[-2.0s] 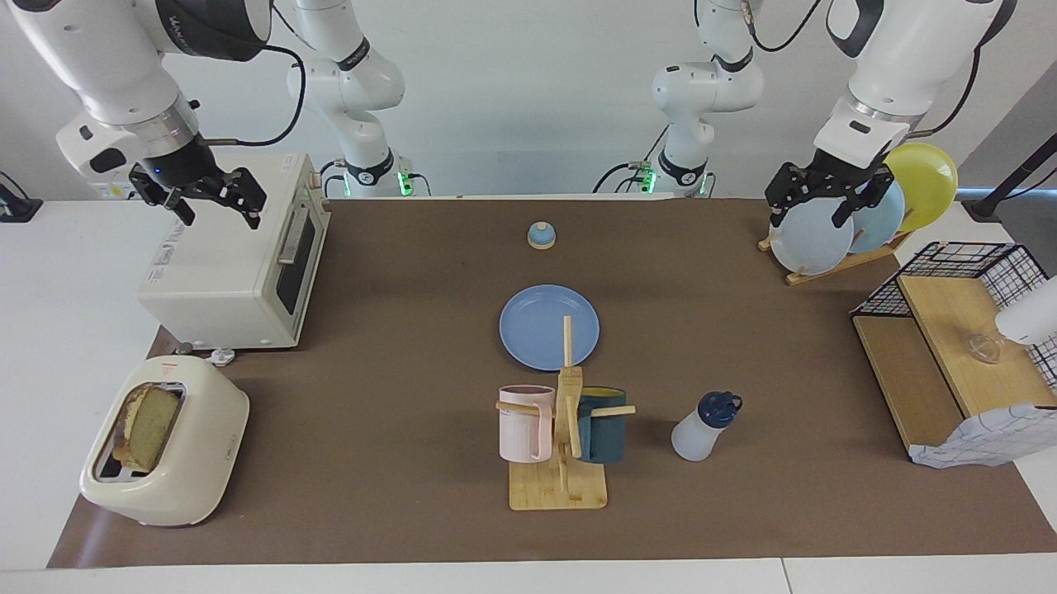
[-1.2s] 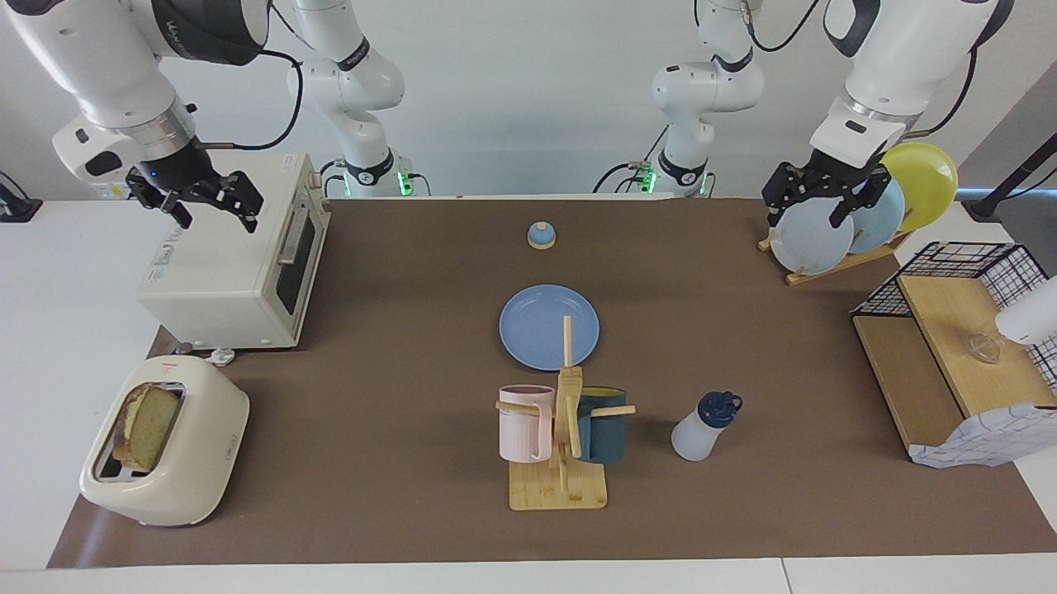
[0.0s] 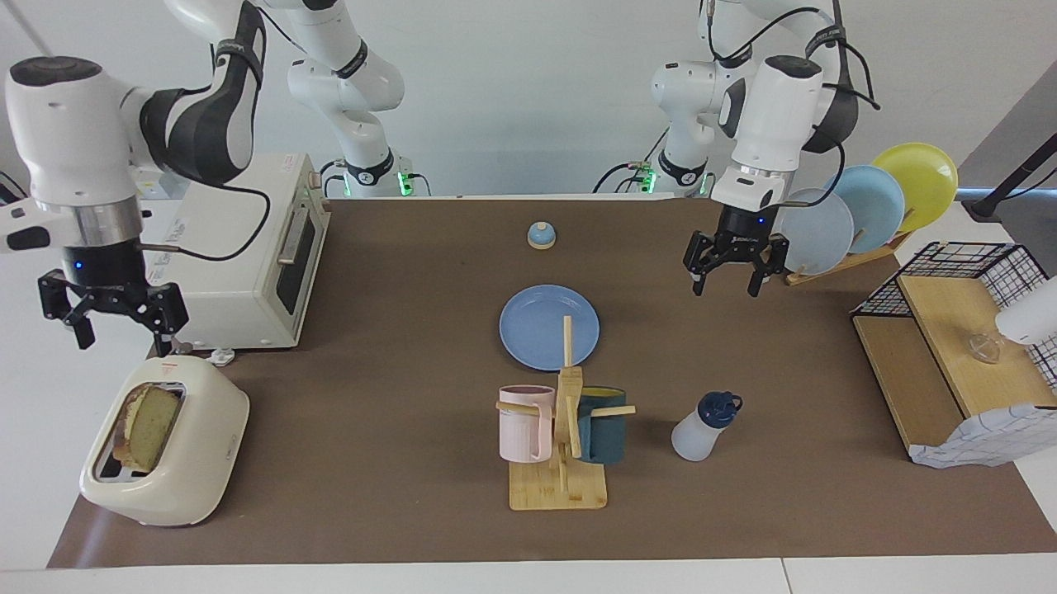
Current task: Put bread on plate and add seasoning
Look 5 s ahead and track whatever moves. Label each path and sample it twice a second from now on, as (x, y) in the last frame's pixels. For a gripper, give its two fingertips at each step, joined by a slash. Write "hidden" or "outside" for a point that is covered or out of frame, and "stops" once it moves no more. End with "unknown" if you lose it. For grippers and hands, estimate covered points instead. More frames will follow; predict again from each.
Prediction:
slice of bread: (145, 429) (145, 429) (145, 428) (145, 428) (150, 411) (201, 371) (315, 333) (428, 313) (528, 297) (544, 309) (553, 313)
robot's left gripper: (700, 296)/(751, 296) (678, 316)/(725, 319) (666, 337)/(712, 342) (663, 354)/(708, 359) (670, 371)/(716, 374) (672, 391)/(718, 392) (671, 401)/(717, 400) (681, 413)/(727, 410) (677, 424)/(723, 418) (691, 428)/(738, 422) (689, 430)/(736, 423)
robot's right gripper: (89, 355)/(162, 362) (104, 388)/(177, 393) (110, 400)/(170, 404) (134, 406)/(146, 406) (119, 387)/(126, 387) (186, 336)/(192, 336) (342, 289)/(347, 289) (438, 280)/(442, 279) (518, 276)/(522, 276) (528, 295)/(531, 295) (537, 297)/(541, 296)

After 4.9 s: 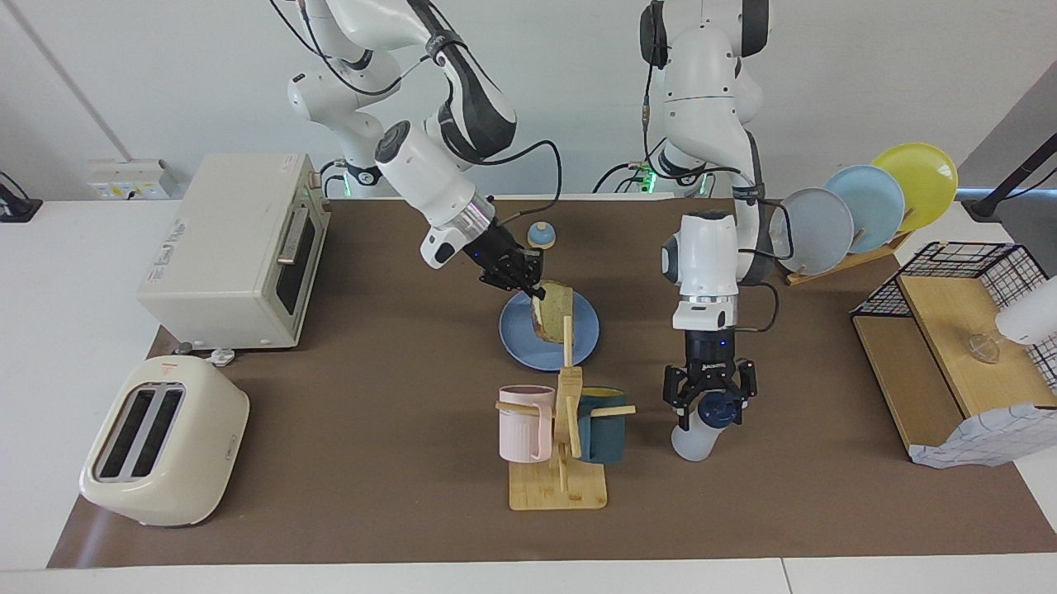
slice of bread: (553, 314) (548, 312) (543, 313) (538, 314) (531, 319) stops
seasoning bottle with blue cap: (704, 427) (704, 427) (704, 427) (704, 427) (704, 427) (705, 427) (707, 429) (723, 423) (726, 389) (722, 341) (683, 262)
robot's left gripper: (689, 430)/(737, 423) (687, 433)/(735, 426) (689, 433)/(735, 426) (690, 434)/(734, 428) (691, 434)/(733, 428) (695, 437)/(729, 432) (702, 439)/(724, 435) (719, 433)/(741, 429) (718, 405)/(742, 402) (712, 353)/(737, 353) (661, 262)/(687, 270)
robot's right gripper: (538, 297)/(541, 296) (531, 297)/(534, 296) (523, 296)/(526, 295) (509, 301)/(516, 299) (497, 301)/(521, 294) (484, 304)/(520, 293) (484, 313)/(523, 299) (505, 301)/(545, 285) (506, 260)/(549, 244) (522, 197)/(566, 178) (506, 175)/(554, 155)

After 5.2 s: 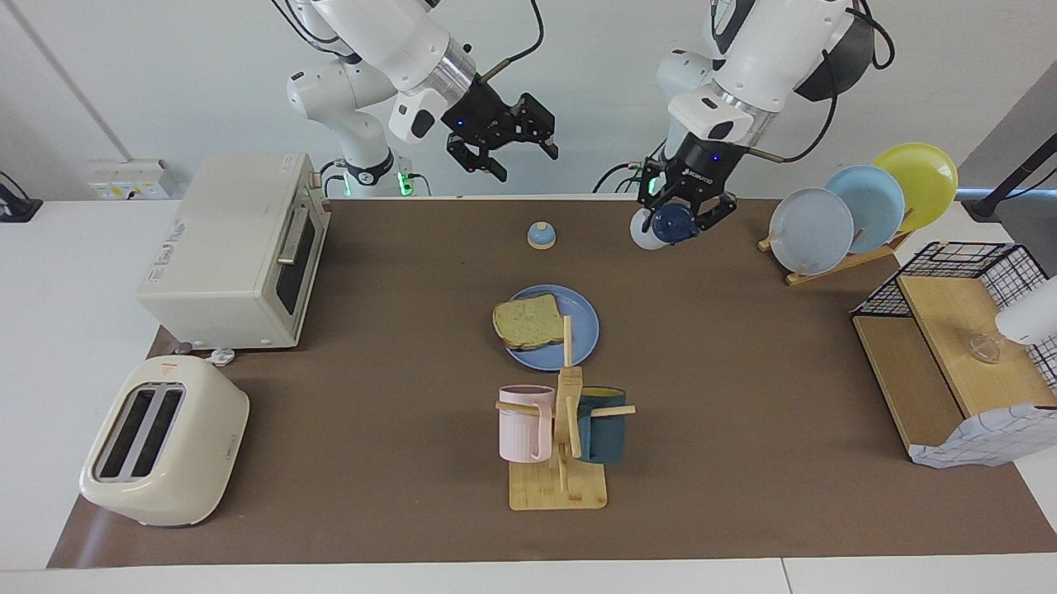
seasoning bottle with blue cap: (664, 226) (650, 194) (635, 166) (626, 147) stops
robot's left gripper: (648, 231)/(673, 242) (628, 184)/(648, 200) (615, 161)/(628, 180) (614, 151)/(624, 169) stops
robot's right gripper: (508, 177)/(555, 157) (504, 179)/(551, 160) (512, 177)/(552, 160) (528, 156)/(562, 141) (568, 149)/(599, 135) (570, 148)/(599, 135) (573, 147)/(597, 137) (585, 143)/(587, 142) (576, 150)/(576, 150) (569, 153)/(584, 147) (574, 149)/(595, 141)

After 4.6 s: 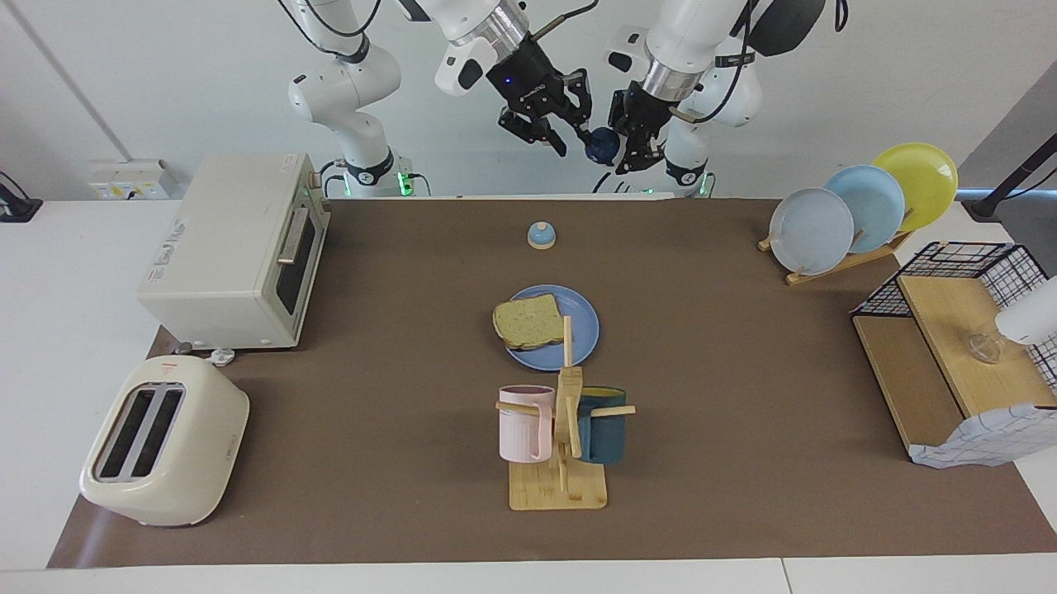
seasoning bottle with blue cap: (626, 148) (626, 148) (624, 148) (623, 152) (621, 152) (620, 153) (615, 157) (609, 178) (610, 199) (598, 236) (599, 246)
robot's left gripper: (614, 156)/(622, 172) (613, 157)/(621, 173) (612, 156)/(620, 172) (610, 158)/(618, 174) (608, 158)/(617, 174) (608, 158)/(617, 174) (599, 157)/(609, 171) (601, 174)/(611, 187) (603, 207)/(613, 219) (590, 241)/(598, 252) (594, 253)/(601, 263)
robot's right gripper: (567, 152)/(590, 143) (581, 147)/(591, 143) (581, 148)/(586, 146) (573, 157)/(576, 156) (565, 162)/(567, 161) (530, 177)/(570, 161) (386, 223)/(442, 213) (256, 214)/(316, 217) (217, 213)/(277, 217) (203, 201)/(263, 205) (200, 206)/(260, 210)

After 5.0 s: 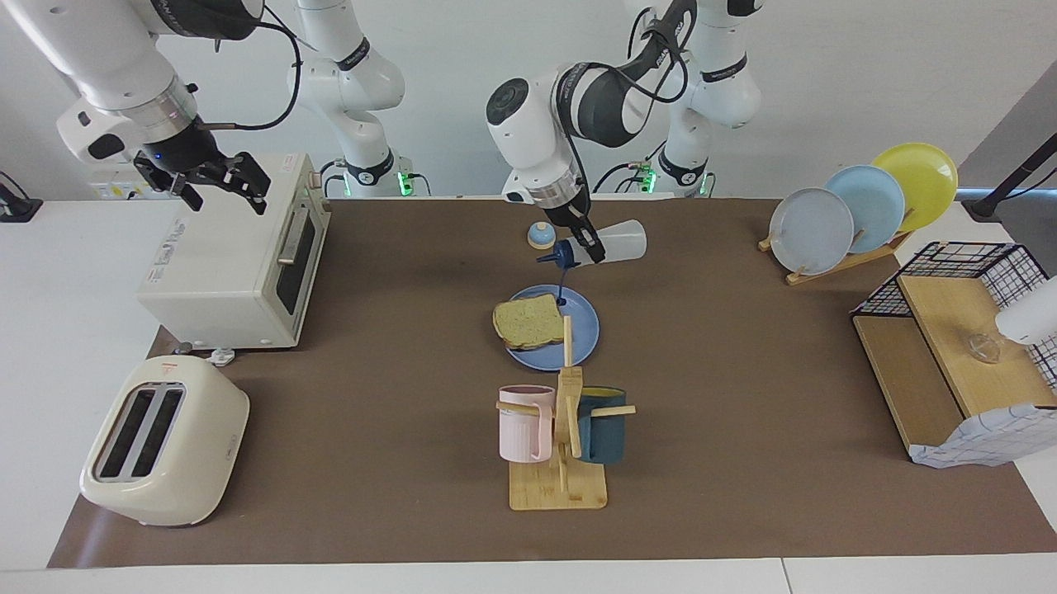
seasoning bottle with blue cap: (600, 246) (602, 253) (607, 262) (627, 272) (622, 269) (605, 259) (628, 270) (648, 283) (604, 267) (626, 276) (669, 299)
robot's left gripper: (594, 253)/(601, 264) (598, 261)/(603, 271) (605, 267)/(609, 277) (631, 285)/(636, 294) (628, 285)/(632, 294) (596, 261)/(598, 269) (628, 280)/(633, 289) (650, 296)/(656, 305) (599, 273)/(602, 282) (614, 278)/(619, 287) (665, 309)/(674, 317)

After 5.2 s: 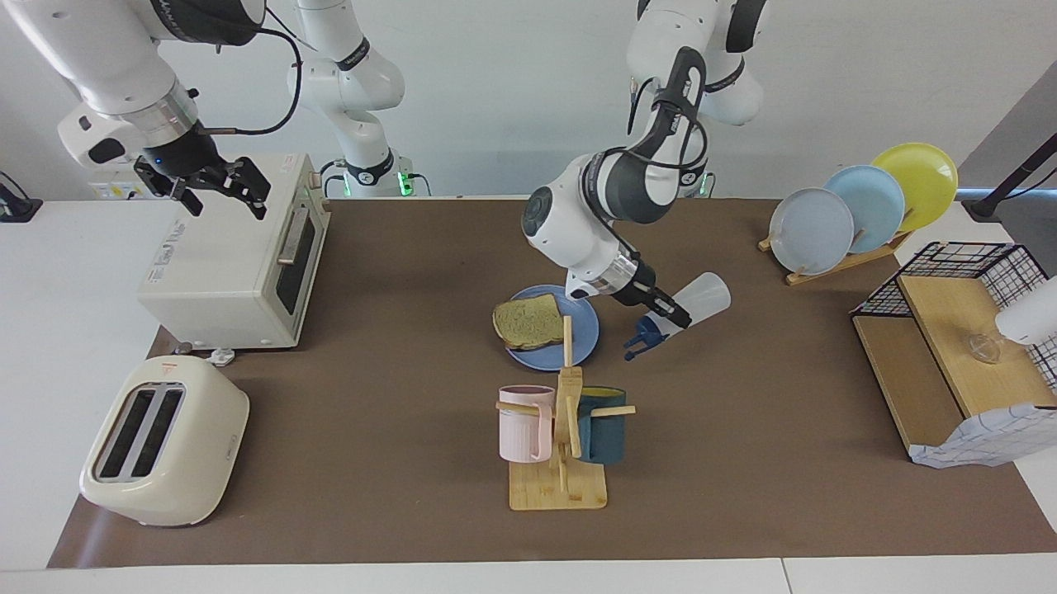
seasoning bottle with blue cap: (685, 309) (721, 290) (743, 277) (753, 295) (761, 323) (748, 334) (722, 359) (713, 366) (714, 371) (711, 381) (709, 386)
robot's left gripper: (678, 316)/(689, 324) (724, 287)/(744, 292) (738, 281)/(761, 282) (732, 317)/(754, 316) (760, 333)/(781, 331) (741, 346)/(761, 346) (715, 372)/(733, 373) (709, 372)/(727, 374) (713, 382)/(731, 384) (709, 391)/(726, 392) (706, 395)/(724, 397)

